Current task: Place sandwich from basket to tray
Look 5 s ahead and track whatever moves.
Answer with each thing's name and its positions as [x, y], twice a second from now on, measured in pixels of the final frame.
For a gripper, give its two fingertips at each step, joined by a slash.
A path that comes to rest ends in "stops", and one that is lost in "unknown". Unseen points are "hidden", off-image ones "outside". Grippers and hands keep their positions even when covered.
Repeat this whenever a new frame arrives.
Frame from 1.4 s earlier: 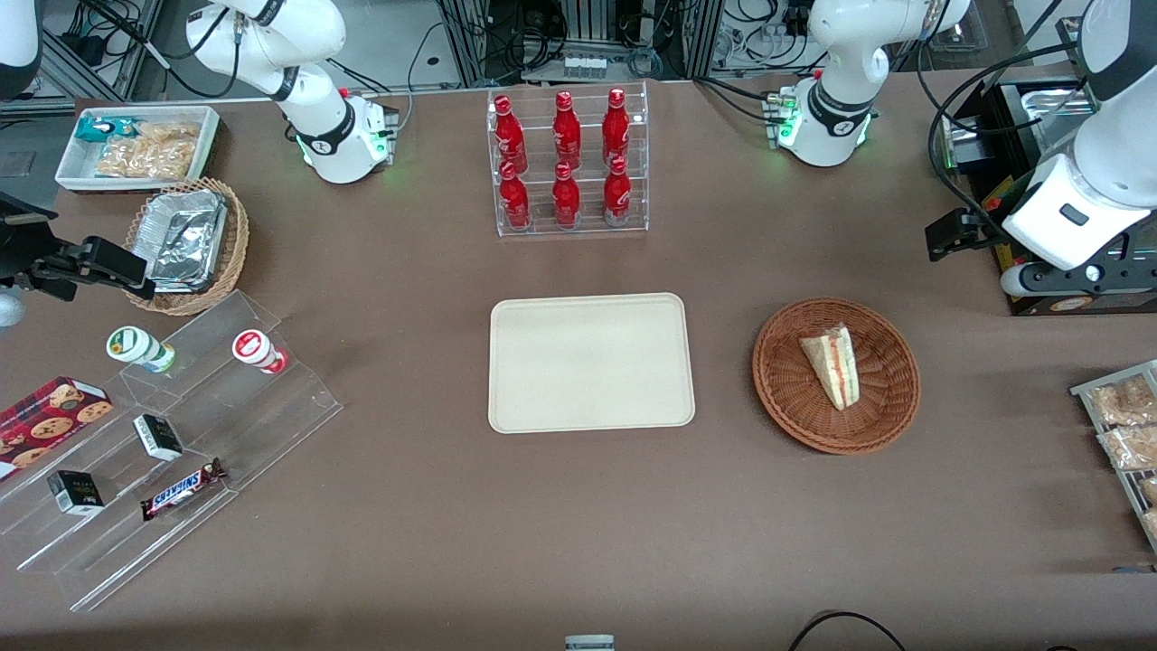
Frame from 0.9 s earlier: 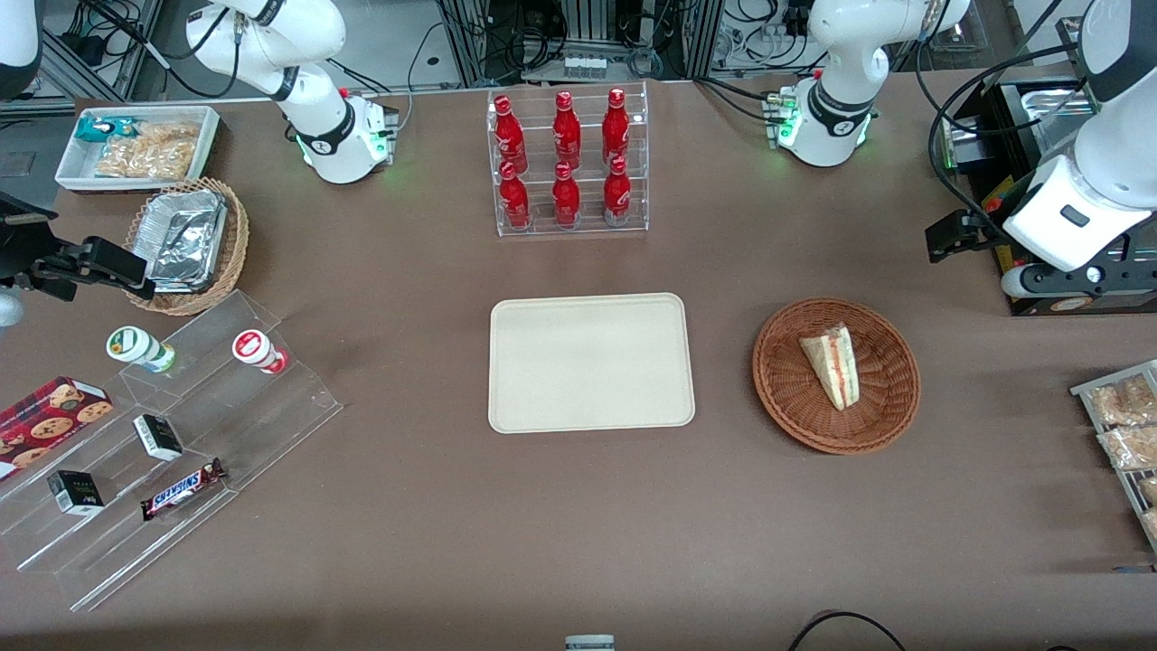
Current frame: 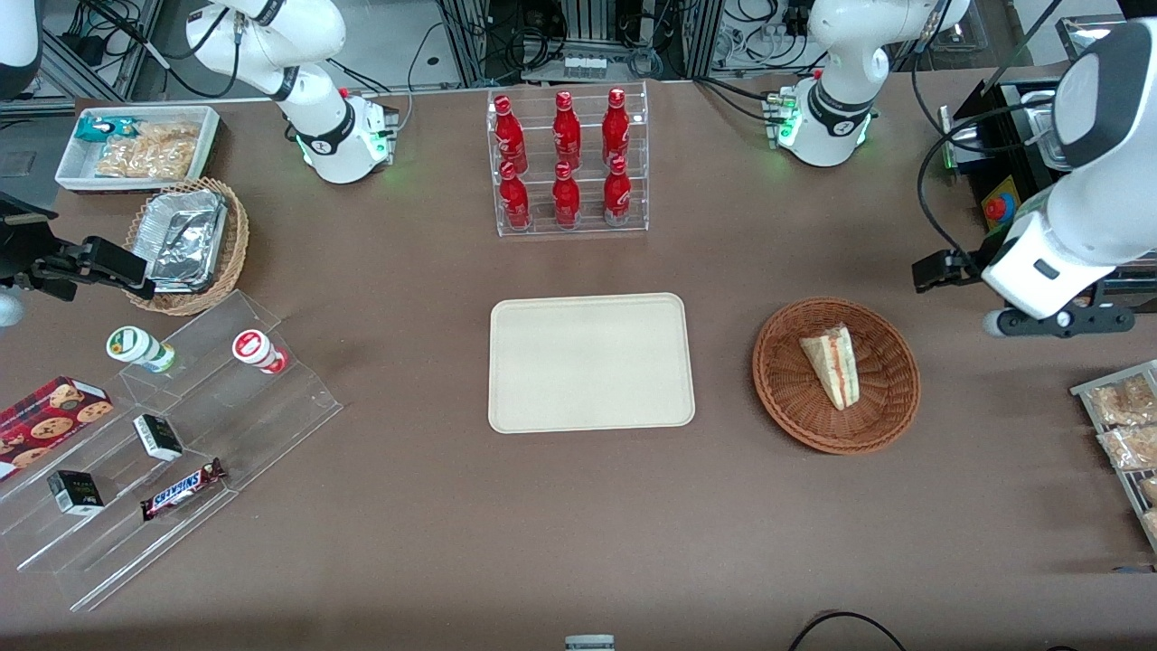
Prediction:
triangular sandwich: [833, 365] [833, 365] [833, 365] [833, 365] [833, 365] [833, 366] [832, 368] [833, 379] [806, 385] [747, 376] [675, 362]
gripper: [920, 287]/[990, 284] [876, 326]/[935, 321] [843, 348]/[892, 327] [813, 354]/[854, 329] [807, 353]/[848, 328] [814, 356]/[854, 334] [822, 358]/[842, 347] [828, 363]/[837, 358] [807, 370]/[816, 366] [742, 346]/[751, 344] [678, 328]/[687, 328]

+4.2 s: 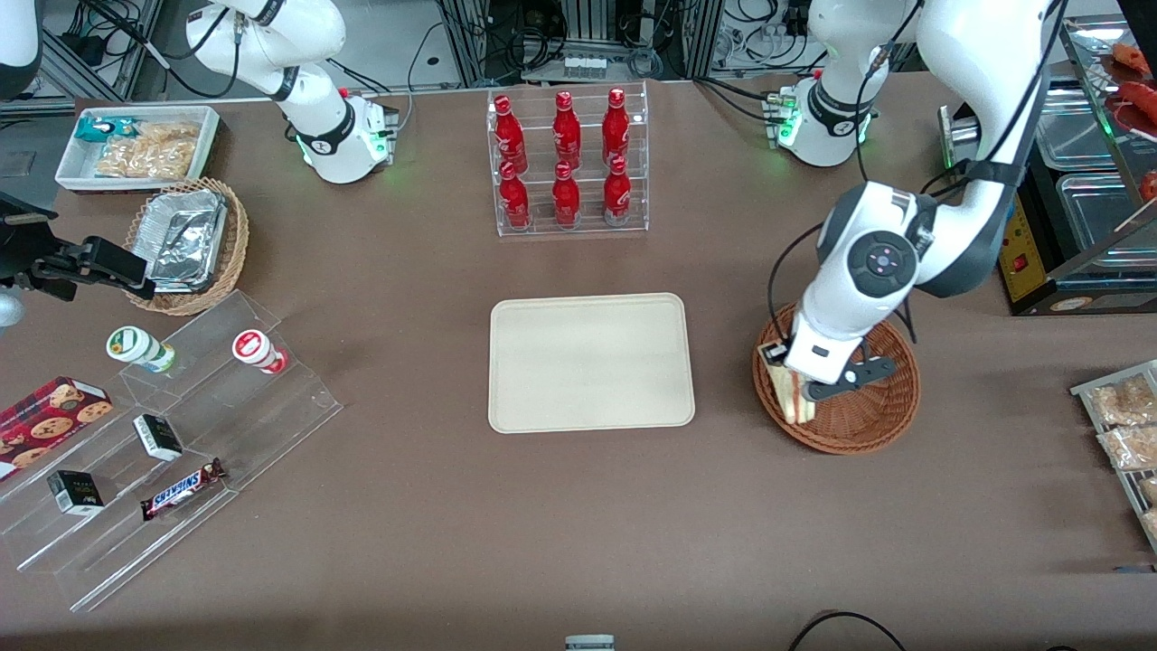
triangular sandwich: [792, 385] [720, 371] [649, 356] [609, 365] [601, 373] [607, 383] [603, 382] stops
gripper: [787, 362]/[795, 359] [719, 336]/[727, 335] [655, 325]/[663, 325] [612, 334]/[621, 334] [602, 346]/[611, 345] [601, 361]/[612, 359] [585, 371]/[614, 365] [601, 400]/[651, 386] [655, 386]/[710, 365] [791, 327]/[856, 309] [929, 263]/[1006, 251]

